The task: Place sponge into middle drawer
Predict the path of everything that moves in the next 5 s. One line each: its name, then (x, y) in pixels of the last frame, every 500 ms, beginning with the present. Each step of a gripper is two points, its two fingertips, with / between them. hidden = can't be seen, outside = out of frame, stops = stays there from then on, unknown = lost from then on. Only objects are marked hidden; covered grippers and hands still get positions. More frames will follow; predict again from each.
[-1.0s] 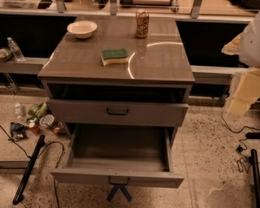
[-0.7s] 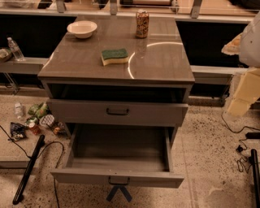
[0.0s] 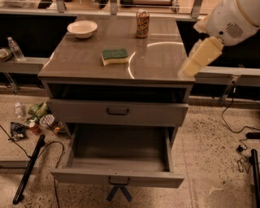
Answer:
green and yellow sponge: (115, 57) (115, 57) (115, 57) (115, 57) (115, 57) (114, 57) (110, 58) (117, 57) (129, 55) (137, 73) (135, 94)
robot gripper: (182, 76)/(195, 27) (133, 55)/(158, 22) (115, 54)/(137, 20) (111, 58)/(133, 30) (107, 62)/(129, 40) (105, 64)/(122, 49) (106, 63)/(110, 53) (113, 62)/(117, 52) (126, 60)/(130, 50) (134, 77)/(137, 68) (131, 98)/(134, 89)

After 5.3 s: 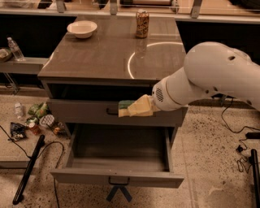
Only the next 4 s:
green and yellow sponge: (134, 108) (135, 126) (134, 139) (129, 146) (124, 153) (125, 154) (128, 163) stops
robot gripper: (129, 112)/(131, 103) (131, 129)/(133, 122) (131, 142)/(132, 135) (126, 148)/(128, 142) (121, 155)/(123, 149) (120, 155)/(123, 150) (114, 154)/(131, 148) (123, 149)/(140, 144) (143, 145)/(158, 139)

